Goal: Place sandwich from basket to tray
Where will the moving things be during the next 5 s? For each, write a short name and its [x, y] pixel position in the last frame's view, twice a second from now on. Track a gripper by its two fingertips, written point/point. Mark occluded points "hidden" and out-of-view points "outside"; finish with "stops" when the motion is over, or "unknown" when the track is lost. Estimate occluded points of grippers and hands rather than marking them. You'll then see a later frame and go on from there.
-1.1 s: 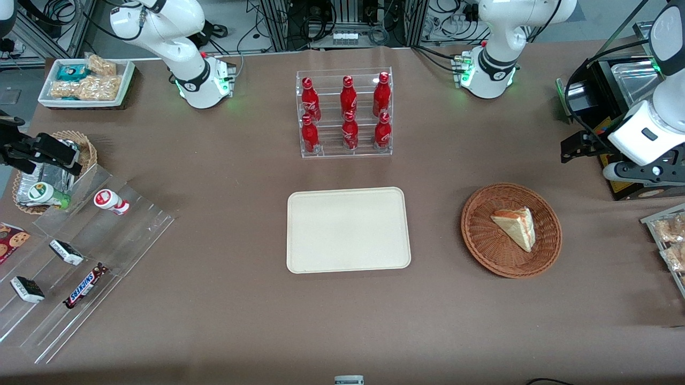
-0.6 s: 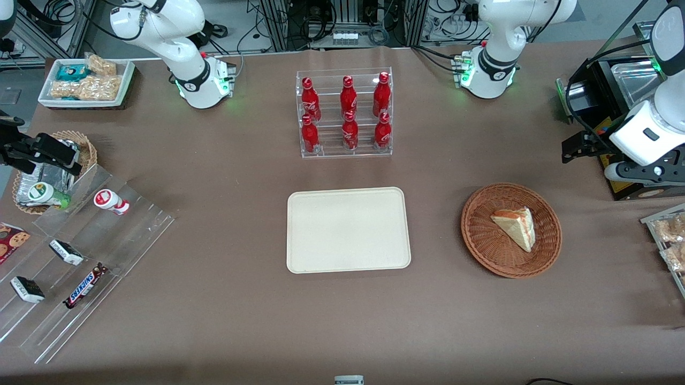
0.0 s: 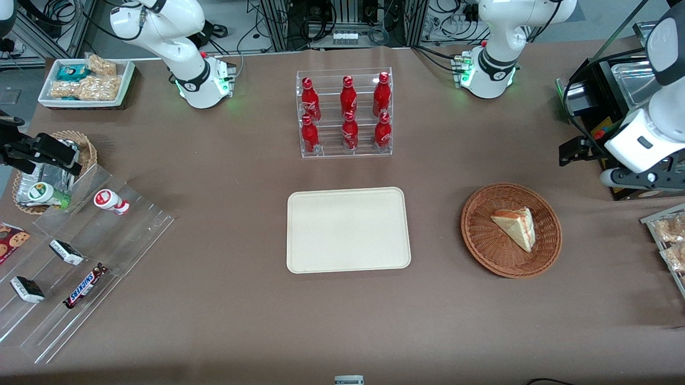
triangular sandwich: [516, 227] [516, 227] [516, 227] [516, 227] [510, 228] [480, 232] [450, 237] [387, 236] [349, 229] stops
gripper: [563, 162]/[605, 165] [545, 189]/[583, 191] [525, 204]/[559, 204] [521, 221]/[543, 204] [516, 228]/[530, 206] [524, 228]/[527, 220] [462, 234]/[466, 230] [386, 223]/[390, 221] [350, 218]/[354, 217] [340, 220]/[355, 217] [352, 221]/[383, 212]

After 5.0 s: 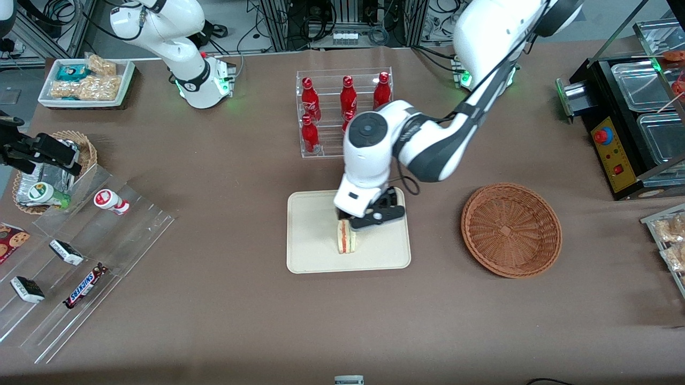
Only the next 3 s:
gripper: [350, 221]/[382, 212] [412, 232]/[444, 220] [482, 212]/[518, 205] [547, 183]/[588, 181] [554, 169]/[597, 168] [563, 159]/[606, 160] [562, 157]/[606, 159]

